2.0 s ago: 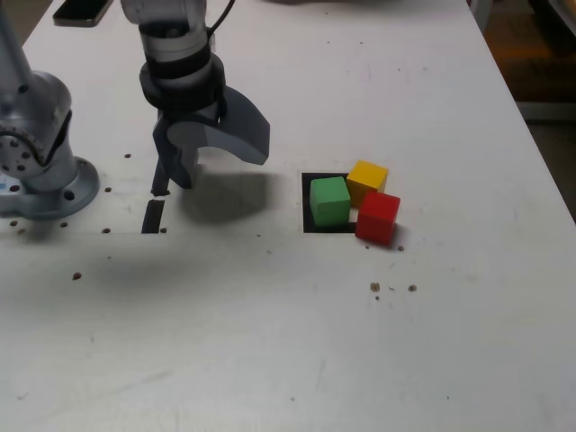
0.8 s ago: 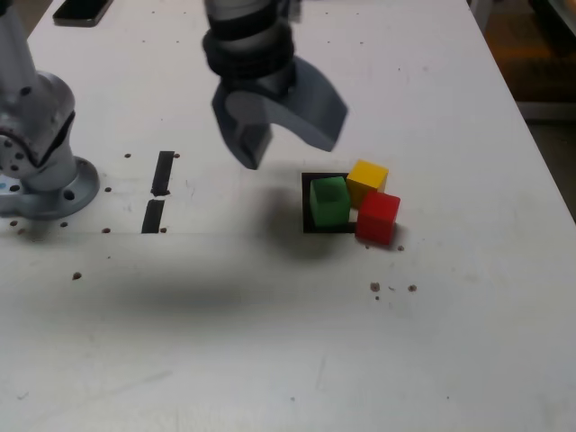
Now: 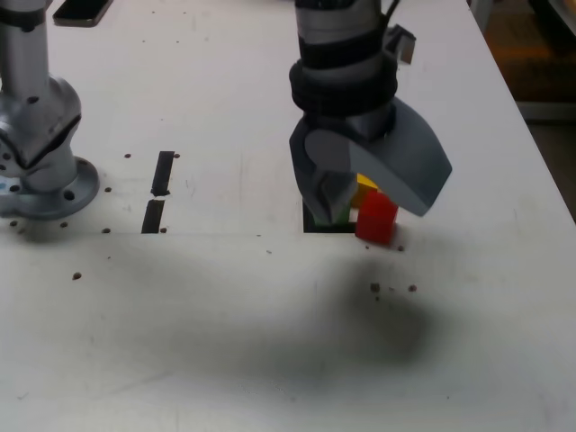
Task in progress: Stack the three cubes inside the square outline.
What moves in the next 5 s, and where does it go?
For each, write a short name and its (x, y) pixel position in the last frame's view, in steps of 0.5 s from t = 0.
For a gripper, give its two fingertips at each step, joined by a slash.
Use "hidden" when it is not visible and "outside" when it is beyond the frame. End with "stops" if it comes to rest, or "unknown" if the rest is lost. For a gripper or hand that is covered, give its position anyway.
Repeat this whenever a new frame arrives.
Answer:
green cube: (329, 202) (329, 202) (329, 202) (328, 200) (316, 192) (302, 185) (292, 180) (281, 176) (277, 174) stops
red cube: (377, 218) (377, 218) (377, 218) (380, 217) (388, 216) stops
gripper: (441, 237)/(347, 212) (430, 269)/(338, 242) (426, 275)/(334, 250) (412, 269)/(324, 246) (444, 247)/(358, 230) (420, 209)/(340, 197) (396, 159)/(321, 155) (464, 160)/(376, 158) (432, 215)/(348, 204) (446, 248)/(365, 232) (425, 233)/(361, 218)

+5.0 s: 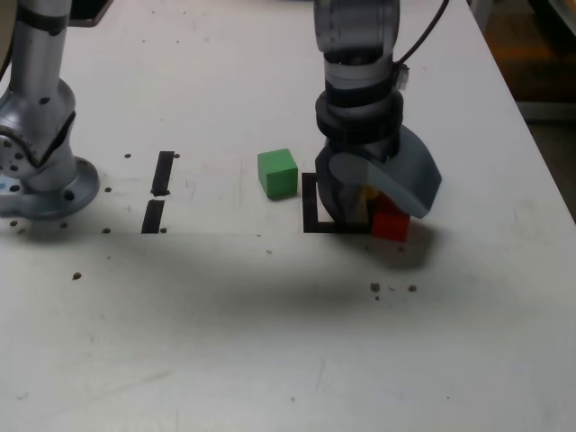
yellow cube: (369, 180) hidden hidden hidden (378, 173) (391, 160) (396, 154) stops
red cube: (392, 215) (394, 219) (385, 221) (352, 203) (333, 194) (379, 161) (338, 160) (332, 182) (336, 193) stops
gripper: (425, 233)/(361, 218) (424, 238)/(383, 228) (384, 236)/(381, 235) (327, 188)/(325, 188) (316, 199)/(315, 199) (390, 166)/(386, 165) (318, 161)/(315, 161) (331, 191)/(327, 191) (353, 206)/(331, 204) (380, 208)/(316, 202) (395, 204)/(323, 197)

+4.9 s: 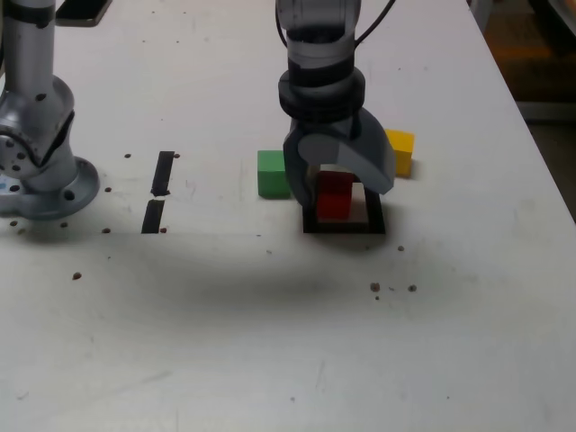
yellow cube: (396, 153) (396, 153) (396, 153) (396, 153) (396, 153) (396, 153) (399, 158) (355, 128) (328, 128) (332, 158) (339, 165)
gripper: (392, 204)/(321, 197) (395, 186)/(320, 181) (406, 101)/(324, 98) (436, 116)/(362, 90) (442, 156)/(372, 128) (429, 180)/(372, 158) (389, 168)/(388, 168) (363, 128)/(362, 127) (315, 142)/(313, 142) (332, 175)/(329, 174) (352, 178)/(332, 175)

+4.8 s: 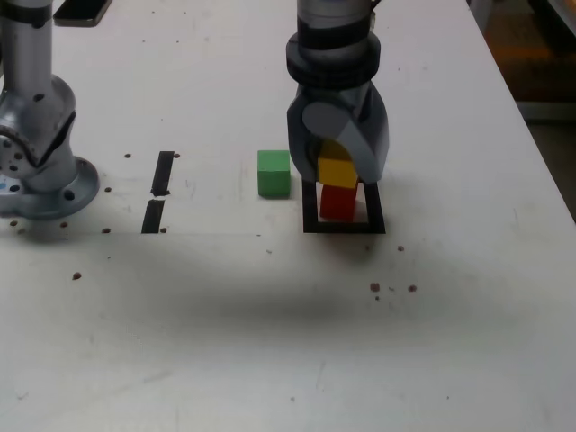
green cube: (274, 174) (274, 174) (274, 174) (274, 174) (274, 174) (274, 174) (274, 174) (274, 174) (274, 174) (272, 150) (268, 111)
yellow cube: (338, 163) (339, 168) (340, 173) stops
gripper: (340, 175)/(332, 174) (364, 179)/(329, 172) (384, 190)/(328, 181) (392, 191)/(321, 179) (415, 100)/(331, 110) (340, 105)/(263, 114) (311, 148)/(237, 146) (316, 174)/(244, 165) (314, 181)/(250, 171) (278, 175)/(256, 171) (259, 132)/(254, 132)

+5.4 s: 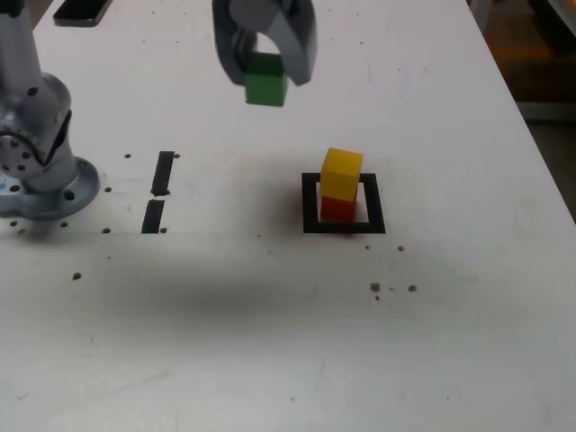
green cube: (265, 79) (292, 103) (318, 127) (334, 143) (337, 147) (341, 149) (365, 154) (380, 202) (383, 213) stops
gripper: (266, 80)/(260, 79) (320, 103)/(312, 101) (328, 135)/(318, 133) (353, 154)/(323, 147) (373, 157)/(329, 148) (386, 161)/(330, 150) (430, 152)/(350, 142) (405, 91)/(323, 93) (421, 98)/(333, 104) (402, 122)/(307, 120) (429, 166)/(331, 153)

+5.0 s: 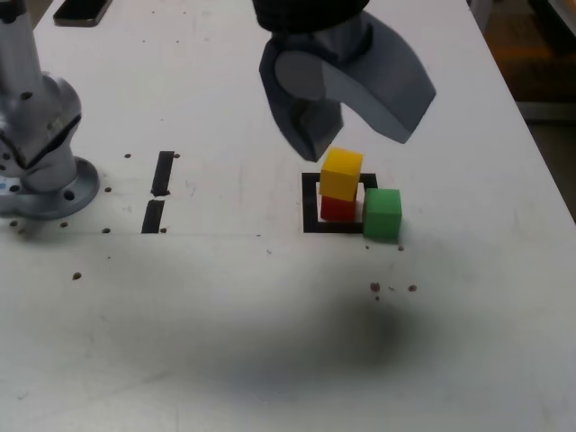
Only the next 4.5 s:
gripper: (429, 166)/(331, 153) (429, 165)/(365, 115) (409, 199)/(377, 123) (434, 202)/(401, 126) (445, 204)/(413, 131) (428, 229)/(399, 157) (436, 239)/(408, 168) (435, 233)/(412, 161) (429, 260)/(409, 188) (432, 234)/(411, 167)

